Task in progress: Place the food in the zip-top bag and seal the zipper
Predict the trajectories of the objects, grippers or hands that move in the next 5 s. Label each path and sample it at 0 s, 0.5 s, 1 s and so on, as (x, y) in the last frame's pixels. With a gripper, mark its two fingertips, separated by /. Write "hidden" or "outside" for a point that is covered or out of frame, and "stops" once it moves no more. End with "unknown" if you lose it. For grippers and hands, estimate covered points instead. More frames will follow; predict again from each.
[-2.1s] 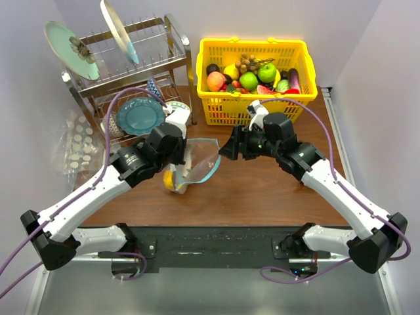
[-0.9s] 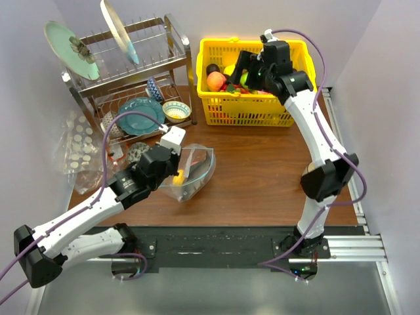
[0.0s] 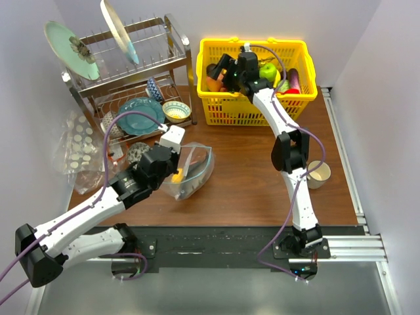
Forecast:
clear zip-top bag with blue zipper: (187, 171) (187, 170) (186, 170) (187, 169) (190, 169) (195, 166) (196, 167) (194, 168) (190, 168) stops
peach: (215, 82) (215, 81) (218, 72) (219, 88) (214, 150) (208, 164) (204, 164) (203, 165) (202, 168) stops
robot's left gripper: (176, 152)/(176, 152) (176, 152)/(176, 152) (175, 152)/(175, 152) (175, 152)/(175, 152) (183, 150)/(183, 150) (190, 147)/(190, 147) (193, 149)/(193, 149) (187, 146)/(187, 146) (179, 147)/(179, 147) stops
robot's right gripper: (209, 75)/(224, 83) (210, 74)/(219, 80) (214, 65)/(223, 71) (217, 80)/(227, 80) (213, 150)/(221, 145) (208, 166)/(215, 159) (201, 159)/(215, 153) (208, 152)/(224, 146) (216, 128)/(239, 125) (221, 99)/(241, 98) (235, 84)/(252, 85)

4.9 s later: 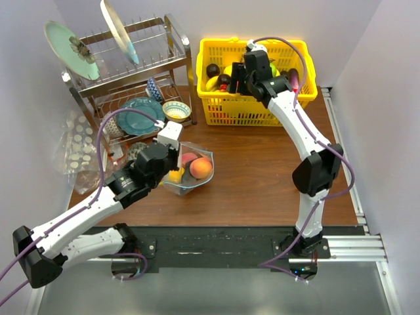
bunch of red lychees with green leaf: (234, 89) (234, 89) (234, 90) (234, 92) (234, 92) (234, 96) (234, 102) stops
yellow plastic basket of produce: (256, 81) (256, 81) (256, 82) (257, 84) (257, 84) (257, 87) (257, 92) stops
robot's right gripper: (233, 87)/(251, 88) (249, 82)/(263, 85) (251, 92)/(261, 93) (249, 95)/(264, 95) (232, 96)/(250, 98) (231, 102)/(245, 104) (231, 109)/(239, 110) (230, 95)/(236, 96) (232, 82)/(239, 83) (232, 83)/(238, 84) (219, 96)/(235, 96)

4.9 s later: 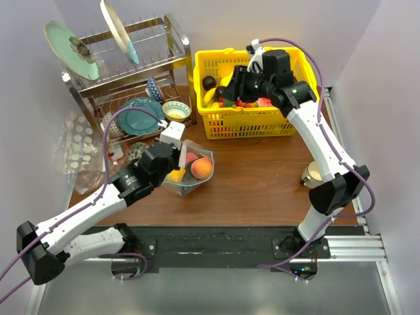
clear zip-top bag with blue zipper: (188, 168) (188, 168) (188, 168) (188, 168) (188, 168) (188, 168) (191, 168) (196, 165) (204, 163) (197, 160) (197, 162)
peach: (201, 169) (201, 169) (201, 169) (201, 169) (201, 169) (202, 169) (205, 169) (208, 167) (216, 165) (207, 161) (209, 162)
bunch of green grapes: hidden hidden hidden hidden (241, 96) (237, 101) (220, 134) (216, 150) (212, 157) (207, 169) (206, 172)
robot's left gripper: (177, 148)/(177, 148) (177, 148)/(177, 148) (177, 148)/(177, 148) (177, 148)/(177, 148) (177, 148)/(177, 148) (177, 148)/(177, 148) (183, 148)/(183, 148) (193, 144)/(193, 144) (199, 139)/(199, 139) (199, 138)/(199, 138) (196, 139)/(196, 139)
robot's right gripper: (222, 95)/(232, 95) (224, 87)/(246, 87) (225, 102)/(246, 102) (229, 114)/(242, 112) (234, 100)/(237, 100) (233, 74)/(235, 74) (210, 114)/(212, 114) (205, 133)/(207, 133) (205, 140)/(206, 139) (203, 150)/(215, 146) (220, 166)/(234, 163)

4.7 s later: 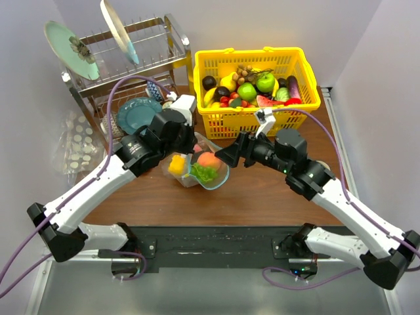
clear zip-top bag with blue zipper: (196, 161) (198, 162) (220, 163) (201, 165) (189, 168) (182, 171) (186, 172) stops
peach: (209, 162) (209, 161) (232, 153) (205, 150) (191, 156) (184, 161) stops
bunch of green grapes: (204, 173) (207, 171) (219, 173) (198, 173) (188, 176) (184, 179) stops
bunch of red lychees with green leaf: (235, 102) (235, 102) (235, 102) (235, 102) (235, 102) (235, 102) (235, 102) (234, 103) (236, 102) (236, 93) (240, 92)
robot's left gripper: (197, 140)/(197, 140) (196, 140)/(196, 140) (197, 154)/(197, 154) (194, 164)/(194, 164) (181, 143)/(181, 143) (180, 151)/(180, 151) (187, 153)/(187, 153) (182, 151)/(182, 151) stops
robot's right gripper: (216, 153)/(229, 149) (228, 173)/(232, 173) (236, 146)/(236, 146) (227, 158)/(227, 158) (213, 157)/(230, 153) (220, 111)/(239, 109) (229, 91)/(249, 92) (229, 106)/(245, 107) (233, 105)/(233, 105) (240, 75)/(240, 75) (243, 62)/(244, 62)

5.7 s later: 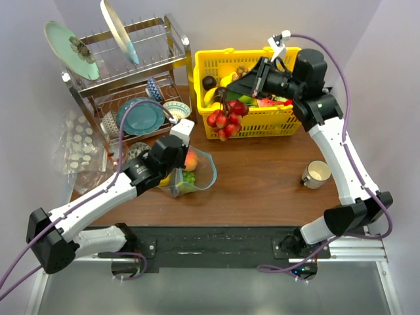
clear zip-top bag with blue zipper: (186, 171) (194, 167) (200, 162) (201, 158) (204, 156) (209, 159) (206, 158) (203, 157) (202, 158) (205, 159) (221, 156)
peach: (187, 161) (196, 156) (206, 153) (211, 150) (212, 149) (214, 150) (212, 150) (211, 149) (211, 149) (214, 148) (226, 139)
bunch of green grapes: (187, 180) (200, 177) (206, 175) (205, 172) (202, 167) (210, 174) (206, 173) (203, 172) (204, 173) (210, 174) (231, 170)
bunch of red lychees with green leaf: (227, 118) (220, 138) (216, 150) (217, 155) (215, 158) (221, 160) (220, 160) (219, 160) (220, 159) (220, 158) (220, 154)
robot's left gripper: (184, 150)/(184, 150) (192, 143)/(192, 143) (203, 136)/(203, 136) (209, 137)/(209, 137) (215, 135)/(215, 135) (214, 135)/(214, 135) (212, 136)/(212, 136) (211, 136)/(211, 136) (210, 137)/(210, 137) (207, 138)/(207, 138) (201, 136)/(201, 136)
robot's right gripper: (228, 86)/(228, 86) (217, 109)/(217, 109) (215, 121)/(215, 121) (212, 127)/(212, 127) (216, 135)/(216, 135) (217, 144)/(227, 144) (231, 152)/(245, 150) (234, 171)/(243, 171) (233, 170)/(237, 171) (233, 165)/(233, 165) (238, 147)/(238, 147)

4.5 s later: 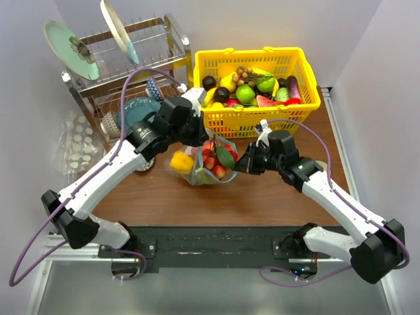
clear zip-top bag with blue zipper: (201, 159) (223, 156) (210, 156) (206, 155) (206, 148) (220, 165) (215, 162) stops
peach: (211, 149) (228, 139) (214, 142) (213, 141) (216, 135) (226, 150) (223, 147) (225, 149) stops
bunch of green grapes: (205, 175) (232, 169) (215, 172) (210, 171) (208, 166) (230, 176) (225, 174) stops
bunch of red lychees with green leaf: (219, 159) (220, 154) (212, 160) (209, 159) (208, 151) (213, 163) (211, 161) stops
robot's left gripper: (208, 137)/(208, 137) (201, 137)/(201, 137) (202, 147)/(202, 147) (204, 148)/(204, 148) (205, 132)/(205, 132) (202, 150)/(202, 150) (195, 146)/(199, 147) (185, 142)/(203, 148) (186, 163)/(199, 170) (192, 167)/(202, 174) (195, 172)/(205, 180)
robot's right gripper: (233, 167)/(233, 167) (239, 144)/(239, 144) (233, 148)/(233, 148) (228, 150)/(228, 150) (223, 141)/(223, 141) (224, 144)/(224, 144) (223, 145)/(224, 145) stops

